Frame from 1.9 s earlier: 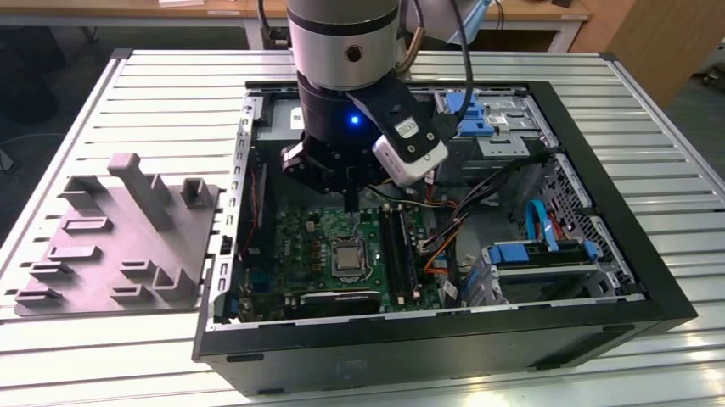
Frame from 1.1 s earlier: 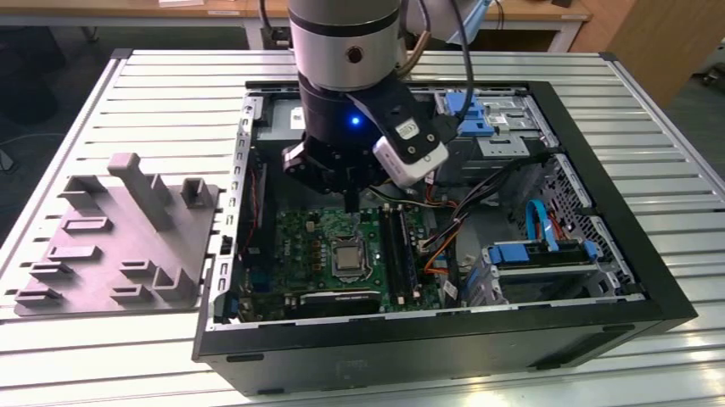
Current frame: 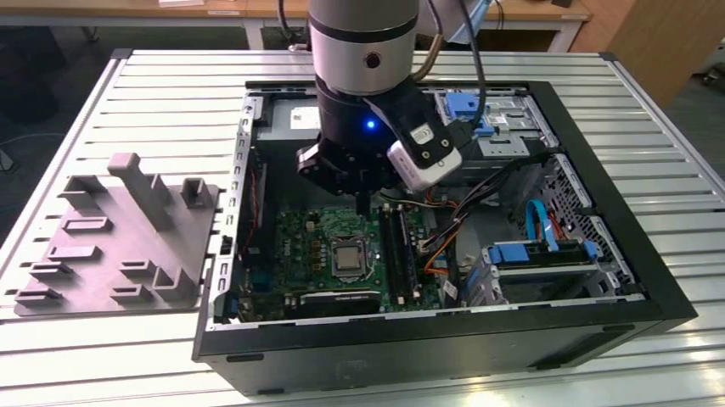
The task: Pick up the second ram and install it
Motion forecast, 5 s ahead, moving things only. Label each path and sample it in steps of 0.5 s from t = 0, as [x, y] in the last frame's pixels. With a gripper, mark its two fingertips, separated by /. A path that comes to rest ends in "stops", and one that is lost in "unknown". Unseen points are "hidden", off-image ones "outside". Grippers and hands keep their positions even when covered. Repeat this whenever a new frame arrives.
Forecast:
RAM stick: [364, 214] [368, 214] [371, 213] [375, 213] [378, 213] [380, 214] [383, 214] [385, 215] stops
gripper: [364, 213]/[363, 214] [369, 213]/[368, 214] [372, 212]/[371, 212] [375, 212]/[373, 212] [377, 212]/[376, 212] [381, 213]/[380, 213] [383, 214]/[382, 214] stops

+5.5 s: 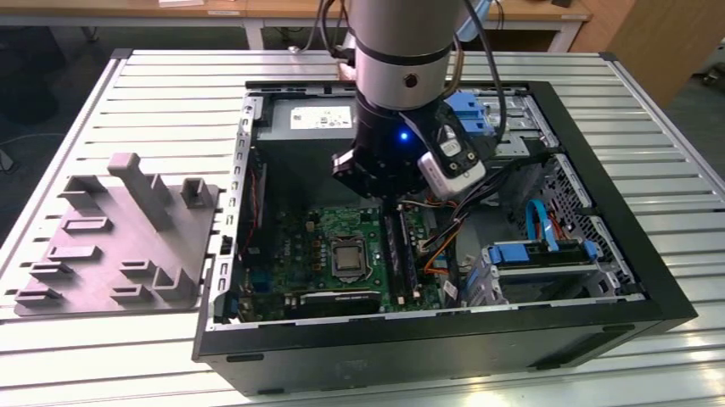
RAM stick: [391, 216] [393, 217] [393, 217] [394, 218] [396, 218] [399, 219] [400, 220] [400, 222] [399, 225] stops
gripper: [390, 215]/[388, 215] [392, 216]/[391, 217] [392, 217]/[391, 217] [392, 217]/[391, 217] [394, 217]/[393, 218] [398, 218]/[396, 218] [399, 219]/[398, 219] [400, 220]/[399, 221] [399, 223]/[398, 223] stops

